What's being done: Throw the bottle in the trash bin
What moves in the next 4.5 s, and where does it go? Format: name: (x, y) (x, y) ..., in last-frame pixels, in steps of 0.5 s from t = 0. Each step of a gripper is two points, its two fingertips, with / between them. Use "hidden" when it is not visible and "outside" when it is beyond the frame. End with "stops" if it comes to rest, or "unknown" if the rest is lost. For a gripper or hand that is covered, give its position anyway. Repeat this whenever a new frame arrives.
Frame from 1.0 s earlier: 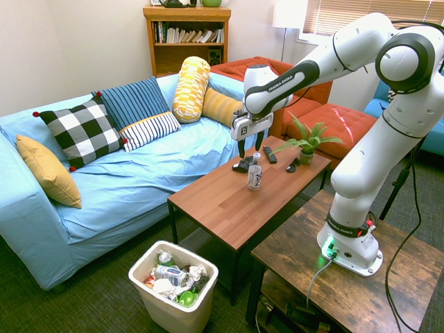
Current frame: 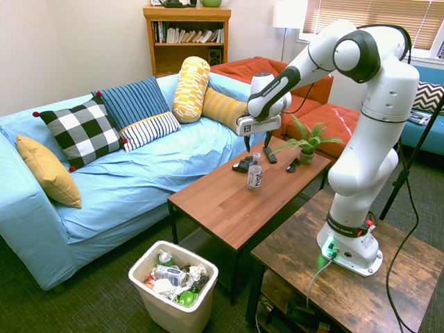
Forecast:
clear plastic water bottle: (255, 173) (255, 173) (255, 173) (255, 173) (252, 170) (237, 162) (204, 169) (179, 223) (171, 243) (163, 245)
robot gripper: (248, 152)/(266, 147) (251, 160)/(268, 156) (249, 163)/(265, 159) (248, 164)/(262, 161) (248, 161)/(258, 159) (235, 153)/(244, 150) (201, 160)/(211, 156) (174, 216)/(183, 210) (165, 238)/(175, 231) (164, 233)/(177, 223)

